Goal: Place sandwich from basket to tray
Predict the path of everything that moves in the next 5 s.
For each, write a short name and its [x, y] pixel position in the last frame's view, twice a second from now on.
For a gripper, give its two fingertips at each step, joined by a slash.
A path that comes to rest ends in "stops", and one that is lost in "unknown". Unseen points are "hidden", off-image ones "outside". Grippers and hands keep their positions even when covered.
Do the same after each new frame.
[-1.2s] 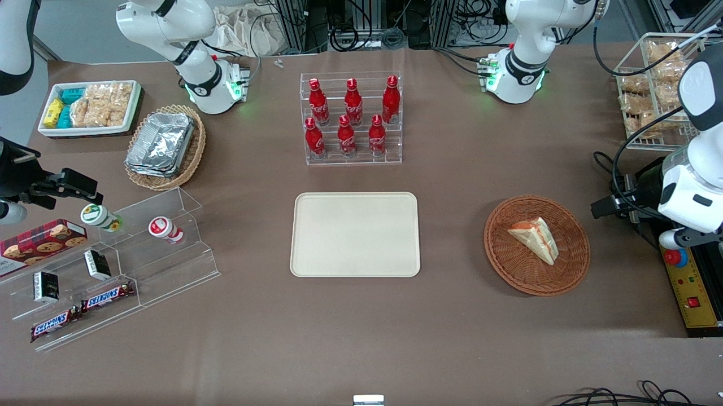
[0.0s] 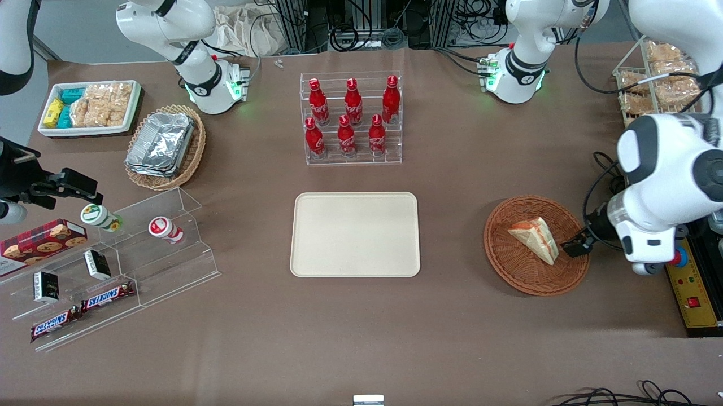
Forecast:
wrapped triangular sandwich: [537, 239] [537, 239] [537, 239] [537, 239] [537, 240] [555, 238] [569, 235] [531, 234] [432, 244] [395, 249] hidden
gripper: [571, 252]/[592, 226] [542, 250]/[560, 226] [532, 242]/[549, 220] [530, 240]/[547, 218] [532, 237]/[540, 228] [545, 237]/[549, 232] [586, 228]/[592, 224] [526, 217]/[533, 217] [437, 228]/[443, 229] [391, 239]/[397, 239] [391, 241]/[398, 241]

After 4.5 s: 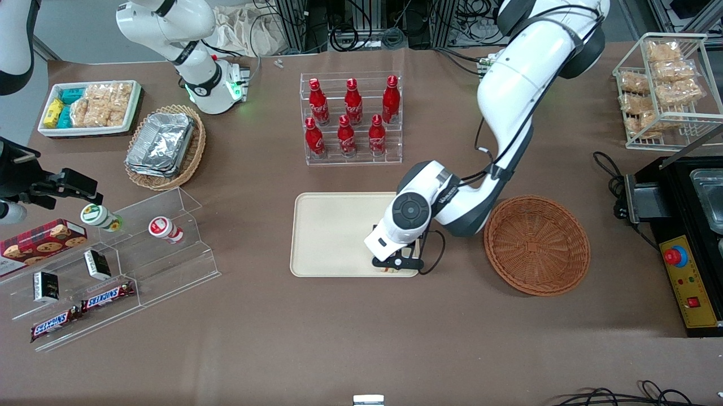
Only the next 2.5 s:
gripper: [391, 239]/[396, 239] [390, 241]/[399, 241] [380, 244]/[409, 242] [398, 250]/[433, 246] [478, 238]/[518, 232] [553, 219]/[594, 212]

